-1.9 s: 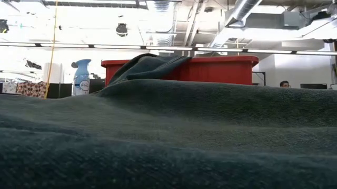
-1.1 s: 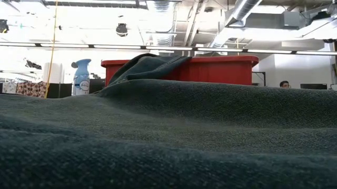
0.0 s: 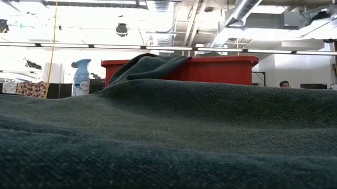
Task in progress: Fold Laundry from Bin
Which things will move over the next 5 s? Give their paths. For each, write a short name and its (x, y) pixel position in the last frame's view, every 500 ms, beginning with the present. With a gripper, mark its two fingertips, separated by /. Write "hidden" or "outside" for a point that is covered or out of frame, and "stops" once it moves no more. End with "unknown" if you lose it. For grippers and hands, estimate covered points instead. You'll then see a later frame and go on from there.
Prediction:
blue denim jeans: (171, 131) (171, 133) (171, 134) (171, 134) (170, 136) (168, 139) stops
robot's left gripper: outside outside (1, 17)/(1, 17) (84, 34)/(84, 34) (61, 124)/(61, 124) (41, 136)/(41, 136) (46, 136)/(46, 136) (50, 136)/(50, 136) stops
robot's right gripper: outside outside outside/(225, 6) (188, 56)/(191, 63) (234, 115)/(235, 118) (297, 138)/(293, 138) (203, 61)/(206, 66) (137, 88)/(145, 100) (134, 94)/(141, 102) (135, 114)/(143, 120) (148, 124)/(149, 124)

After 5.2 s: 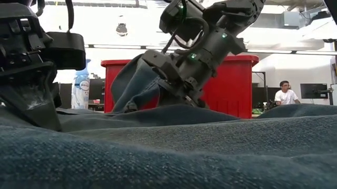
blue denim jeans: (170, 141) (170, 141) (170, 141) (170, 139) (170, 137) (170, 134) (170, 134) (170, 134) (170, 132) stops
robot's left gripper: (50, 137)/(50, 137) (48, 138)/(48, 138) (54, 136)/(54, 136) (66, 125)/(66, 117) (89, 68)/(94, 48) (104, 62)/(112, 49) (92, 75)/(100, 66) (60, 122)/(71, 119) (56, 127)/(67, 124) stops
robot's right gripper: (160, 131)/(161, 131) (158, 127)/(161, 128) (187, 100)/(189, 101) (209, 31)/(210, 34) (199, 18)/(207, 25) (183, 42)/(193, 48) (169, 57)/(179, 62) (176, 57)/(176, 57) (192, 34)/(192, 34) (222, 69)/(222, 69) (246, 99)/(246, 99)

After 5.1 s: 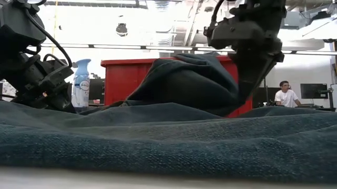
robot's right gripper: (254, 102)/(254, 102) (315, 85)/(312, 84) (264, 52)/(264, 52) (249, 67)/(249, 67) (222, 80)/(223, 78) (222, 76)/(224, 75) (187, 45)/(191, 47) (184, 63)/(192, 59) (197, 46)/(197, 46) (189, 49)/(196, 49) (188, 66)/(194, 65)

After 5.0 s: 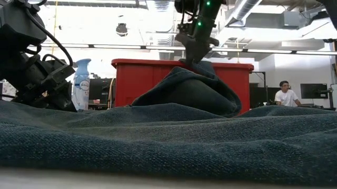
robot's right gripper: (188, 66)/(195, 65) (201, 49)/(201, 49) (226, 53)/(227, 53) (275, 85)/(275, 84) (287, 85)/(287, 84) (292, 69)/(293, 69) (296, 69)/(301, 67) (277, 75)/(290, 71) (266, 93)/(273, 88) (270, 104)/(274, 100) (284, 84)/(284, 84)

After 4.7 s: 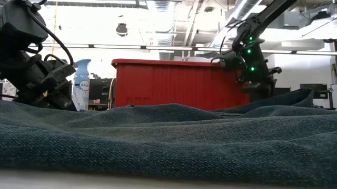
robot's left gripper: (56, 129)/(67, 125) (56, 129)/(67, 125) (57, 129)/(70, 124) (52, 131)/(66, 126) (67, 118)/(82, 107) (102, 60)/(110, 49) (99, 77)/(105, 74) (88, 107)/(91, 105) (71, 111)/(72, 111) (63, 123)/(63, 122) (57, 123)/(57, 123)
robot's right gripper: (272, 100)/(272, 99) (295, 74)/(296, 74) (313, 72)/(314, 72) (323, 78)/(332, 74) (295, 65)/(302, 63) (272, 69)/(276, 68) (269, 72)/(274, 71) (270, 72)/(274, 71) (269, 72)/(273, 71) (275, 72)/(271, 74) (287, 83)/(282, 85)

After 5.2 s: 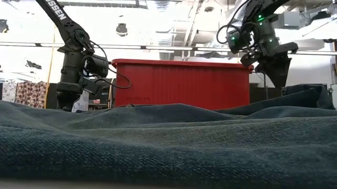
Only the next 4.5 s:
blue denim jeans: (176, 141) (176, 140) (176, 138) (177, 128) (178, 114) (180, 102) (180, 95) (179, 89) (177, 84) (173, 86)
robot's left gripper: (56, 123)/(56, 122) (55, 122)/(55, 122) (62, 115)/(62, 115) (67, 99)/(67, 99) (75, 78)/(75, 78) (78, 60)/(78, 60) (67, 53)/(67, 53) (60, 46)/(60, 46) (44, 42)/(44, 42) (20, 41)/(20, 41)
robot's right gripper: (288, 86)/(283, 88) (295, 101)/(289, 102) (286, 100)/(286, 100) (267, 84)/(267, 84) (273, 49)/(273, 49) (281, 26)/(281, 26) (332, 15)/(331, 15) outside outside outside

